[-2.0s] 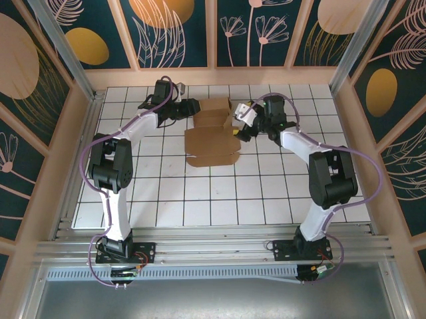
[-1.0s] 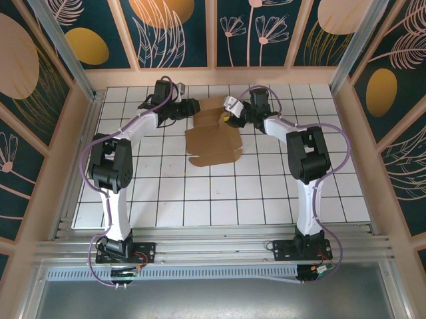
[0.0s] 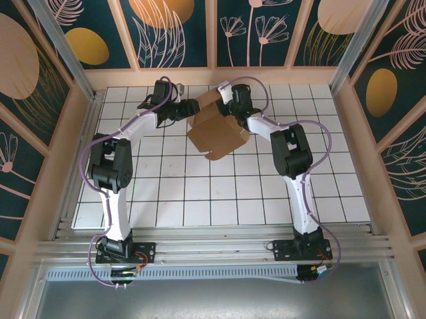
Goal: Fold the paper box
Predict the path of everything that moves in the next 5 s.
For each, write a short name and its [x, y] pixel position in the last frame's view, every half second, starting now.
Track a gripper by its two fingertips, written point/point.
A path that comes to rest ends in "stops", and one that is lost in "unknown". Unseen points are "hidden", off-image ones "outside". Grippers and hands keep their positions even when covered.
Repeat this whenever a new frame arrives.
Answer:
brown cardboard box: [216, 124] [205, 118] [203, 116] [202, 116] [204, 116] [214, 133] [217, 144] [217, 151] [218, 154] [218, 154] [226, 149]
robot's left gripper: [190, 112]/[198, 109] [191, 114]/[200, 110] [191, 114]/[199, 111] [187, 110]/[196, 106] [185, 109]/[193, 105] [177, 100]/[186, 96] [170, 132]/[177, 120] [183, 132]/[188, 120] [172, 139]/[177, 127] [187, 141]/[192, 130] [188, 141]/[193, 131]
robot's right gripper: [218, 102]/[221, 100] [217, 97]/[219, 97] [212, 106]/[218, 105] [208, 98]/[218, 97] [210, 96]/[212, 96] [216, 108]/[217, 108] [219, 124]/[220, 124] [217, 128]/[218, 127] [217, 127]/[217, 126] [217, 129]/[219, 127] [219, 126]/[224, 122]

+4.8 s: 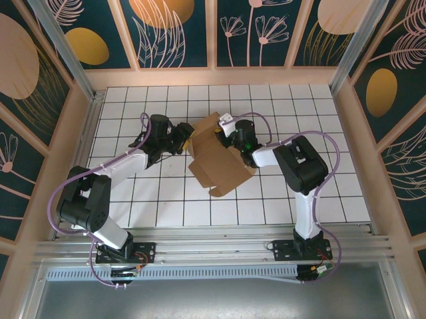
brown cardboard box: [219, 154] [236, 142] [253, 130] [259, 128] [248, 142] [239, 152] [239, 152] [234, 145] [225, 134] [216, 124] [216, 124]
robot's left gripper: [188, 141]/[193, 131] [188, 141]/[194, 131] [168, 108]/[181, 98] [145, 113]/[163, 109] [153, 122]/[169, 118] [171, 118]/[189, 125] [187, 146]/[197, 169] [185, 147]/[198, 166] [171, 135]/[192, 144] [163, 119]/[184, 123] [173, 108]/[192, 115]
robot's right gripper: [217, 129]/[223, 125] [218, 119]/[220, 118] [226, 112]/[227, 111] [227, 124]/[226, 122] [216, 156]/[211, 148] [213, 140]/[224, 134] [244, 183]/[254, 193] [243, 171]/[248, 175] [237, 139]/[239, 139] [237, 122]/[249, 120] [237, 108]/[245, 104]

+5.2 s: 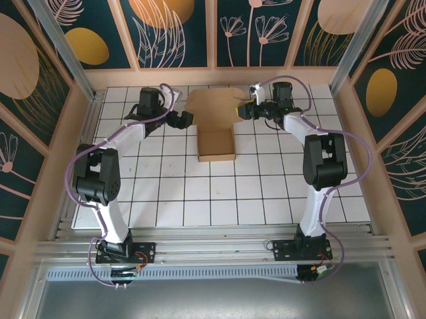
brown cardboard box: [216, 124] [215, 122] [216, 123] [217, 129] [217, 135] [218, 141] [221, 144] [224, 147] [230, 151] [234, 145] [234, 145]
robot's left gripper: [174, 108]/[192, 116] [185, 110]/[191, 113] [191, 118]/[192, 118] [196, 122]/[197, 122] [197, 129]/[197, 129] [198, 135]/[199, 135] [200, 142]/[201, 142] [205, 142]/[205, 142] [210, 145]/[211, 145] [205, 162]/[209, 162] [188, 102]/[197, 99]
robot's right gripper: [236, 109]/[242, 106] [237, 109]/[240, 108] [233, 113]/[235, 112] [234, 119]/[235, 119] [233, 125]/[235, 125] [233, 133]/[235, 133] [232, 144]/[234, 143] [237, 146]/[241, 145] [238, 150]/[244, 149] [240, 150]/[254, 148] [269, 96]/[281, 98]

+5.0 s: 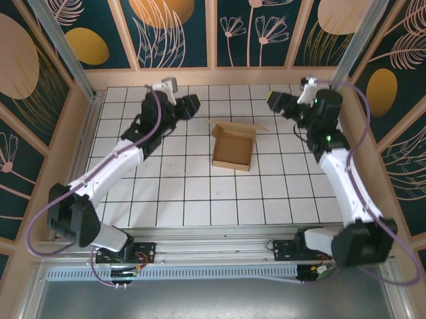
robot's left gripper: [187, 100]/[196, 98] [200, 116]/[205, 115] [214, 141]/[216, 140] [207, 138]/[214, 136] [212, 147]/[218, 144] [214, 152]/[218, 150] [217, 154]/[220, 152] [213, 155]/[219, 153] [208, 154]/[214, 152] [204, 155]/[213, 153] [207, 150]/[215, 149]
robot's right gripper: [269, 95]/[281, 98] [253, 113]/[259, 117] [246, 135]/[254, 138] [250, 127]/[259, 133] [243, 142]/[251, 147] [245, 146]/[251, 150] [246, 146]/[253, 150] [246, 147]/[253, 151] [243, 149]/[250, 151] [240, 144]/[251, 146] [245, 147]/[250, 148]

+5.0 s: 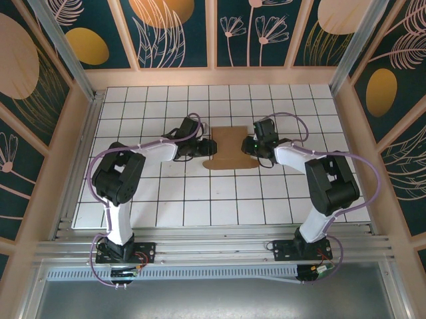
brown cardboard box: [230, 148] [230, 148] [230, 146] [233, 142] [235, 141] [235, 141] [234, 142] [237, 141] [240, 139] [235, 137] [223, 133]
robot's left gripper: [207, 150]/[215, 149] [205, 149]/[217, 147] [211, 145]/[218, 144] [197, 127]/[208, 122] [216, 139]/[225, 130] [209, 145]/[220, 135] [213, 146]/[224, 135] [217, 144]/[228, 133] [219, 144]/[230, 134] [228, 141]/[233, 135] [211, 133]/[215, 126]
robot's right gripper: [245, 147]/[250, 148] [245, 145]/[253, 148] [244, 141]/[249, 143] [251, 141]/[254, 143] [251, 141]/[255, 143] [249, 142]/[252, 144] [251, 142]/[254, 144] [254, 141]/[257, 144] [258, 141]/[260, 144] [258, 141]/[262, 146] [237, 133]/[251, 124]

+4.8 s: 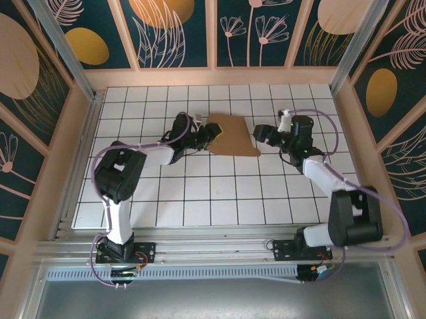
brown cardboard box: [229, 135] [214, 130] [209, 134] [216, 128] [219, 130] [222, 142] [222, 148] stops
robot's left gripper: [218, 138]/[222, 132] [204, 136]/[208, 127] [202, 141]/[204, 130] [194, 135]/[196, 118] [141, 103]/[158, 91] [152, 124]/[169, 118] [161, 132]/[179, 128] [174, 123]/[192, 130] [186, 129]/[198, 135] [196, 133]/[201, 136] [199, 133]/[199, 133]
robot's right gripper: [255, 129]/[267, 132] [223, 161]/[232, 137] [221, 149]/[224, 134] [222, 142]/[224, 132] [233, 132]/[234, 120] [231, 152]/[231, 144] [223, 152]/[225, 135] [245, 135]/[256, 124] [248, 132]/[254, 130] [246, 134]/[249, 133] [242, 134]/[244, 133]

